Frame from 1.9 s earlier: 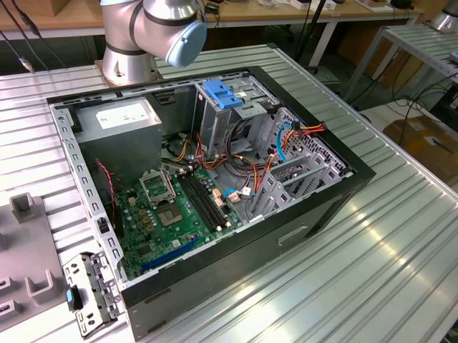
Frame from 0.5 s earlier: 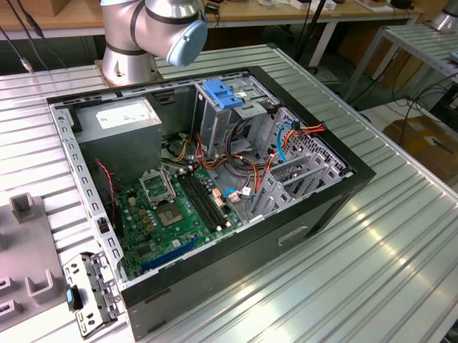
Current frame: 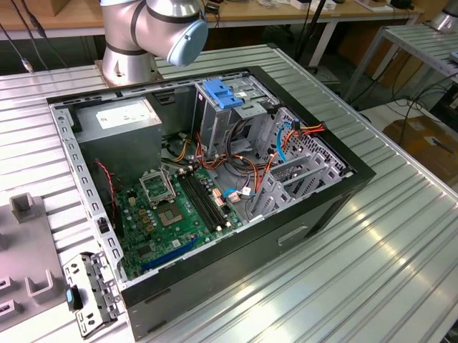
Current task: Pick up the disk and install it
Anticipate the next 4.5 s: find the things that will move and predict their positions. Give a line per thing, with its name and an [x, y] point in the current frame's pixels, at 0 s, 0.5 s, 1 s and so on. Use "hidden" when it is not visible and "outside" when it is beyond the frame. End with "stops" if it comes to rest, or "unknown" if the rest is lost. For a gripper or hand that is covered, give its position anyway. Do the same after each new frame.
hard disk in blue caddy: hidden hidden hidden [3, 94] [7, 78] [11, 69] [18, 64] [24, 61] [31, 60] [38, 59]

